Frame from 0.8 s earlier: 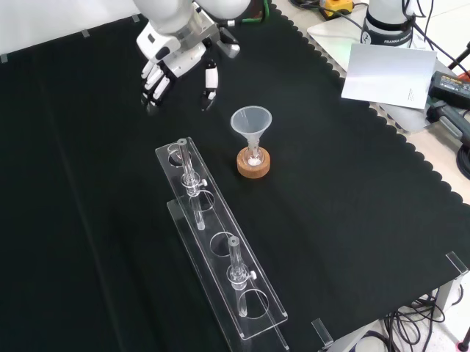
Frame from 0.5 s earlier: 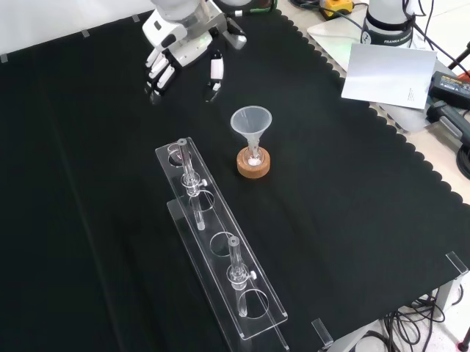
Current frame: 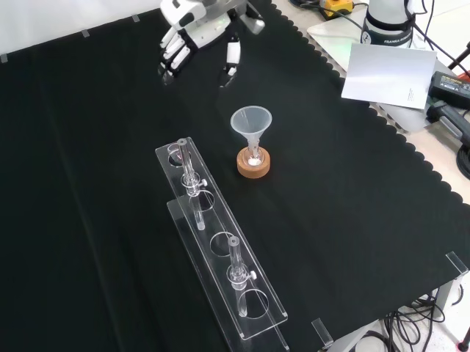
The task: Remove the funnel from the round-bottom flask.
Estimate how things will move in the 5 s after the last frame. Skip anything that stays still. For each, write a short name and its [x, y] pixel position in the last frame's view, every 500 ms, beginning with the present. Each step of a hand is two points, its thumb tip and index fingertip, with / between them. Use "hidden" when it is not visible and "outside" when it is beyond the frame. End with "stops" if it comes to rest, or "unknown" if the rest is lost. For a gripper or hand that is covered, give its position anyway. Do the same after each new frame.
white five-fingered robot hand: [222, 86]/[167, 83] [254, 85]/[196, 82] [278, 92]/[216, 90] [287, 103]/[223, 104] [289, 111]/[223, 115] [286, 117]/[221, 123] [283, 123]/[219, 131] [283, 127]/[219, 136] [281, 129]/[220, 137] [278, 130]/[222, 137] [277, 128]/[226, 133]

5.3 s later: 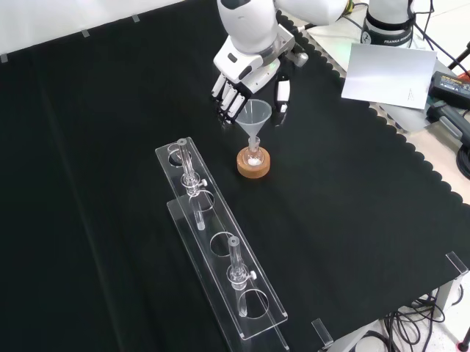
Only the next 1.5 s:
translucent plastic funnel: [252, 120] [257, 115] [261, 104] [261, 84]
white five-fingered robot hand: [278, 125]/[226, 130] [282, 121]/[231, 125] [286, 111]/[234, 113] [286, 93]/[232, 92]

